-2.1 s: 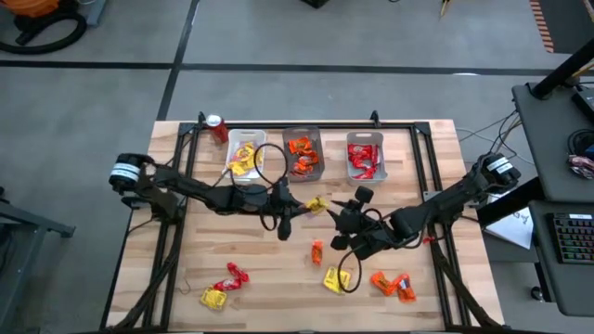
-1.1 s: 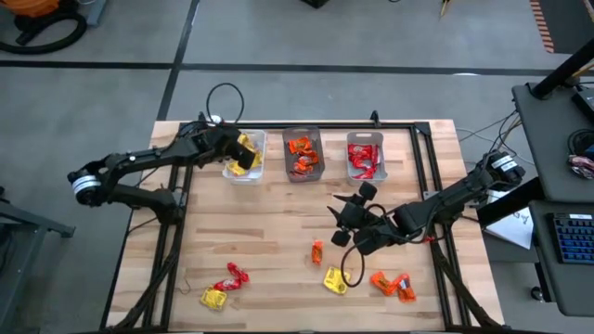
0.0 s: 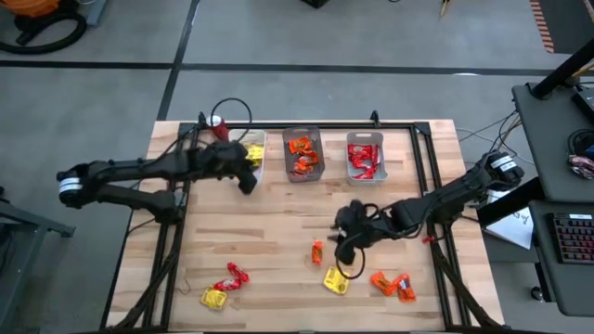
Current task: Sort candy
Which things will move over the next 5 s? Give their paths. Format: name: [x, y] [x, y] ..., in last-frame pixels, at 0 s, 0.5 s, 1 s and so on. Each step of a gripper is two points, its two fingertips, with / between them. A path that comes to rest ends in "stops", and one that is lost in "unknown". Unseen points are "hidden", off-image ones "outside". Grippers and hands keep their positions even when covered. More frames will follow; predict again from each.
orange candy packet: [382, 283] [382, 283] [382, 283] [382, 283] [382, 284] [368, 263] [351, 238] [333, 212] [323, 196] [315, 182] [307, 169]
robot's left gripper: [255, 164]/[258, 167] [265, 180]/[267, 185] [266, 181]/[267, 186] [266, 182]/[267, 186] [265, 182]/[267, 187] [265, 182]/[267, 187] [266, 184]/[267, 188] [266, 186]/[268, 190] stops
robot's right gripper: [328, 237]/[331, 229] [355, 272]/[359, 266] [379, 285]/[385, 279] [376, 288]/[383, 277] [373, 278]/[378, 270] [374, 272]/[375, 271] [361, 256]/[362, 256] [331, 211]/[331, 211] [308, 164]/[308, 164] [312, 151]/[312, 151] [310, 156]/[313, 152]

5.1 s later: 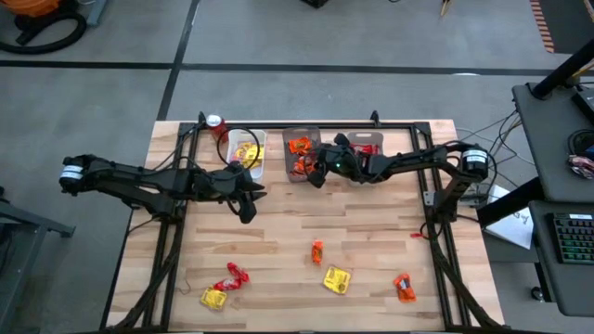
red candy packet: [238, 272] [238, 272] [238, 272] [238, 272] [238, 272] [255, 259] [280, 225] [284, 227] [287, 228] [290, 226] [320, 188]
robot's left gripper: [264, 189]/[266, 193] [260, 215]/[261, 219] [249, 252]/[248, 260] [233, 261]/[232, 273] [231, 263]/[231, 269] [250, 250]/[250, 251] [273, 221]/[273, 221] [277, 222]/[277, 222] [280, 223]/[280, 223] [279, 219]/[281, 225] [269, 213]/[272, 224]
robot's right gripper: [310, 156]/[314, 151] [313, 165]/[318, 156] [322, 199]/[325, 189] [322, 210]/[325, 200] [323, 209]/[326, 199] [316, 216]/[318, 206] [296, 232]/[296, 222] [290, 233]/[290, 222] [290, 233]/[289, 227] [290, 231]/[290, 230] [324, 182]/[324, 182]

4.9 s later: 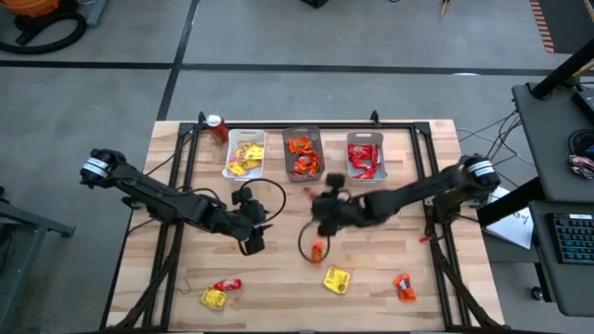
red candy packet: [312, 197] [355, 151] hidden hidden [368, 151] stops
robot's left gripper: [269, 213]/[272, 224] [271, 214]/[274, 225] [272, 214]/[275, 225] [272, 212]/[275, 222] [272, 212]/[275, 222] [280, 225]/[280, 236] [298, 236]/[297, 247] [312, 252]/[309, 263] [314, 256]/[311, 266] [318, 257]/[316, 265] [317, 257]/[317, 258]
robot's right gripper: [312, 199]/[312, 198] [360, 146]/[361, 145] [368, 145]/[370, 144] [365, 149]/[369, 145] [350, 163]/[353, 159] [343, 212]/[344, 207] [349, 240]/[350, 235] stops

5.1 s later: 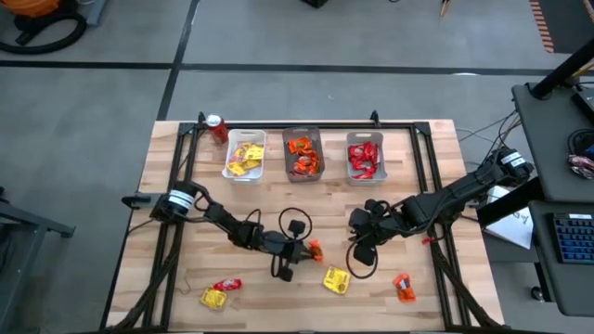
narrow orange candy packet: [316, 250] [310, 220] [297, 156] hidden hidden hidden [300, 146] stops
robot's left gripper: [316, 256]/[316, 256] [312, 226]/[312, 226] [298, 158]/[298, 158] [301, 145]/[301, 145] [302, 142]/[303, 143] [299, 143]/[302, 149] [292, 171]/[295, 179] [278, 212]/[279, 220] [277, 218]/[278, 226] stops
robot's right gripper: [350, 239]/[352, 234] [348, 240]/[350, 235] [348, 240]/[349, 235] [348, 239]/[349, 233] [347, 239]/[349, 233] [347, 239]/[349, 234] [349, 244]/[351, 240] [349, 258]/[347, 252] [342, 278]/[341, 272] [341, 283]/[341, 282] [348, 295]/[343, 280]

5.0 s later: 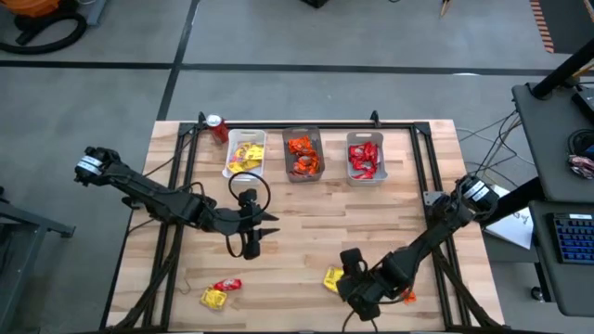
yellow candy packet: [337, 280] [336, 277] [336, 273] [332, 273] [324, 276] [321, 284] [318, 280] [315, 275] [300, 254] [274, 214] [240, 146]
robot's left gripper: [278, 221]/[279, 229] [279, 221]/[280, 229] [279, 221]/[280, 229] [283, 223]/[284, 232] [294, 252]/[292, 261] [310, 262]/[307, 271] [311, 266]/[307, 276] [314, 276]/[314, 278] [314, 266]/[314, 266] [276, 198]/[276, 198] [241, 152]/[241, 152]
robot's right gripper: [348, 295]/[343, 280] [344, 295]/[339, 281] [343, 285]/[341, 280] [337, 284]/[337, 284] [328, 284]/[328, 284] [328, 291]/[328, 291] [324, 285]/[324, 285] [321, 281]/[321, 281] [321, 268]/[318, 257] [332, 224]/[334, 211] [330, 206]/[334, 194]

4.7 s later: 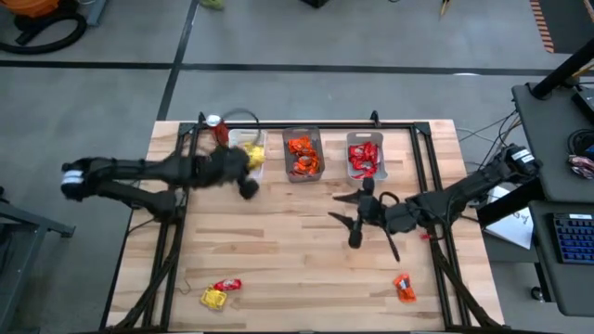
robot's left gripper: [255, 168]/[255, 168] [241, 152]/[241, 152] [242, 150]/[244, 151] [236, 141]/[241, 145] [237, 134]/[241, 138] [258, 154]/[261, 160] [268, 175]/[270, 183] stops
robot's right gripper: [329, 213]/[333, 200] [330, 207]/[334, 195] [330, 209]/[334, 198] [330, 209]/[334, 198] [331, 210]/[335, 198] [330, 216]/[334, 205] [355, 257]/[361, 251] [398, 278]/[407, 269] [402, 298]/[415, 289] [400, 293]/[408, 287] [400, 289]/[402, 287]

